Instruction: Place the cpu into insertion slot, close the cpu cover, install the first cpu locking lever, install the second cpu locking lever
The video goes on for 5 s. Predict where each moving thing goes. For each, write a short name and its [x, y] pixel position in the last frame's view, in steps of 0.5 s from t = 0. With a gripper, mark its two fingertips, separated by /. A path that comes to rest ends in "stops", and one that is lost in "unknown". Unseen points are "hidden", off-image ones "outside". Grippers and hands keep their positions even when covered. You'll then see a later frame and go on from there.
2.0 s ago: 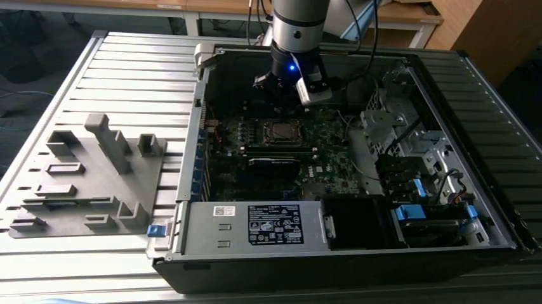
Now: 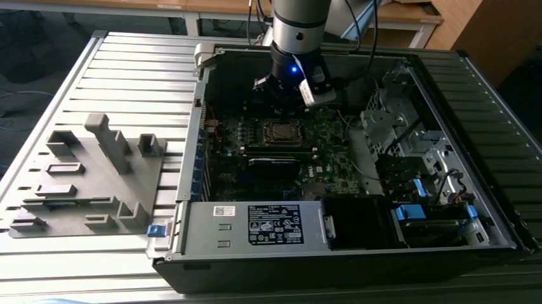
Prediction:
gripper: [286, 120]/[286, 120] [286, 122]/[286, 122] [286, 124]/[286, 124] [287, 127]/[286, 127] [287, 130]/[287, 130] [287, 132]/[287, 132] [284, 133]/[284, 133] [284, 135]/[283, 135] stops

